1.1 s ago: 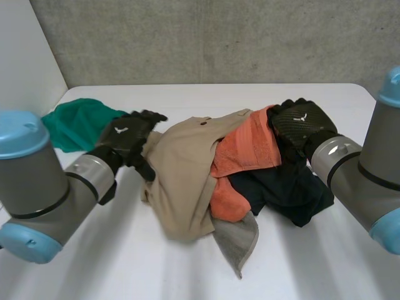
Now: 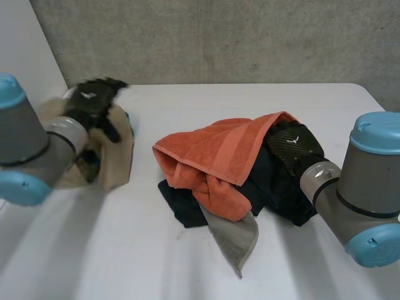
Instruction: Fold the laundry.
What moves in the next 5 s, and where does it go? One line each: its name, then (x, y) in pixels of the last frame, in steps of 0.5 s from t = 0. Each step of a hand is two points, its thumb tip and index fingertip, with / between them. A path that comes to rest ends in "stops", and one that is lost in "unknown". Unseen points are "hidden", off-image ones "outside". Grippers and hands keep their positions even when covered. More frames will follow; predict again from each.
khaki shorts: (81, 145) (73, 144) (71, 153) stops
orange towel: (219, 159) (198, 143) (109, 104) (91, 117) (86, 115) (86, 118) (86, 122) stops
gray towel: (230, 189) (230, 189) (230, 189) (230, 189) (235, 186) (193, 159) (129, 120) (94, 99) (92, 98) (90, 96) (89, 95)
dark navy shorts: (249, 181) (249, 181) (249, 180) (251, 178) (250, 181) (247, 182) (241, 181) (237, 165) (234, 135) (232, 105) (241, 136)
left robot hand: (117, 139)/(126, 85) (156, 153)/(169, 104) (78, 84)/(74, 37) (129, 143)/(139, 83) (194, 186)/(213, 131) (166, 163)/(177, 111) (105, 122)/(106, 71) (87, 95)/(84, 43) (114, 83)/(113, 30) (142, 71)/(143, 16) (175, 120)/(182, 73)
right robot hand: (273, 155)/(267, 134) (272, 161)/(265, 140) (270, 155)/(261, 134) (279, 149)/(269, 128) (282, 166)/(272, 144) (281, 173)/(271, 150) (280, 175)/(270, 153) (283, 158)/(272, 135) (288, 120)/(277, 95) (293, 81)/(282, 56) (306, 118)/(293, 95)

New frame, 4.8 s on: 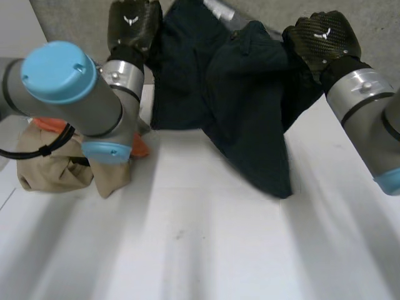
dark navy shorts: (230, 89) (252, 187) (246, 190) (239, 193) (238, 186) (238, 187) (238, 189) (240, 190) (245, 190) stops
left robot hand: (156, 65)/(159, 9) (195, 179)/(206, 142) (157, 199)/(168, 152) (119, 219)/(130, 161) (119, 209)/(129, 152) (130, 198)/(149, 164) (125, 218)/(139, 167) (130, 215)/(140, 172) (141, 196)/(148, 178) (141, 205)/(149, 186) (136, 193)/(143, 175)
right robot hand: (296, 61)/(285, 35) (316, 179)/(302, 161) (260, 161)/(246, 140) (204, 144)/(189, 119) (214, 130)/(199, 107) (252, 110)/(233, 69) (223, 140)/(208, 117) (228, 158)/(214, 138) (255, 167)/(241, 142) (260, 141)/(227, 110) (241, 144)/(227, 124)

